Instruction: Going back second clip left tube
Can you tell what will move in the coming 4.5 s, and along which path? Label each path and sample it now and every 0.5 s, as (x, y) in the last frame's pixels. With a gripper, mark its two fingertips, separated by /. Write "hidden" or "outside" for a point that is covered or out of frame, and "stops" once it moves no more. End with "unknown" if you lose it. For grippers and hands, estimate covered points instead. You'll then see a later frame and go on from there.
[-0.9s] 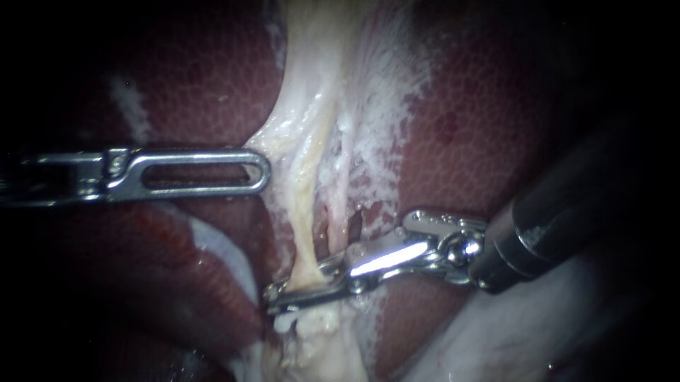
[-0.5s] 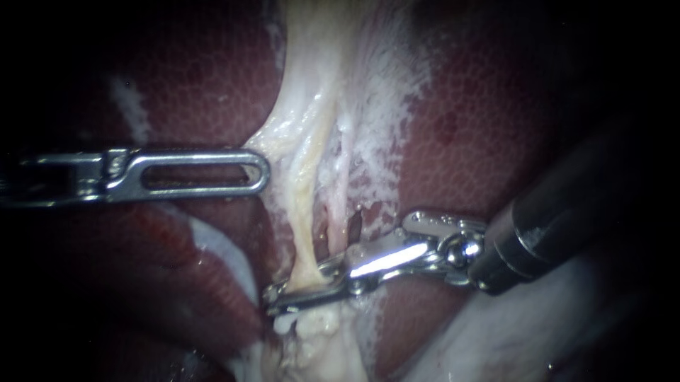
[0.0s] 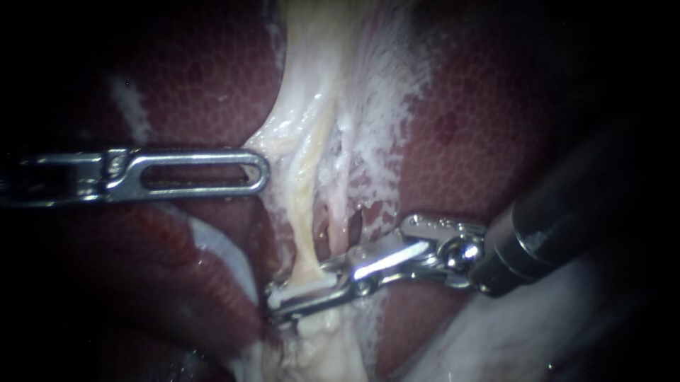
left gripper: (268, 172)/(262, 170) (267, 173)/(261, 171) (266, 174)/(261, 171) (266, 174)/(260, 172) (266, 174)/(260, 172) (266, 175)/(260, 173) (266, 176)/(261, 174) (267, 177)/(262, 175) (274, 179)/(268, 177) (289, 187)/(283, 184)
right gripper: (269, 288)/(272, 317) (275, 273)/(285, 325) (268, 270)/(281, 331) (264, 264)/(280, 330) (274, 248)/(290, 313) (331, 215)/(344, 282) (410, 178)/(424, 251) (432, 166)/(448, 245) (423, 174)/(438, 252) (420, 177)/(436, 256)

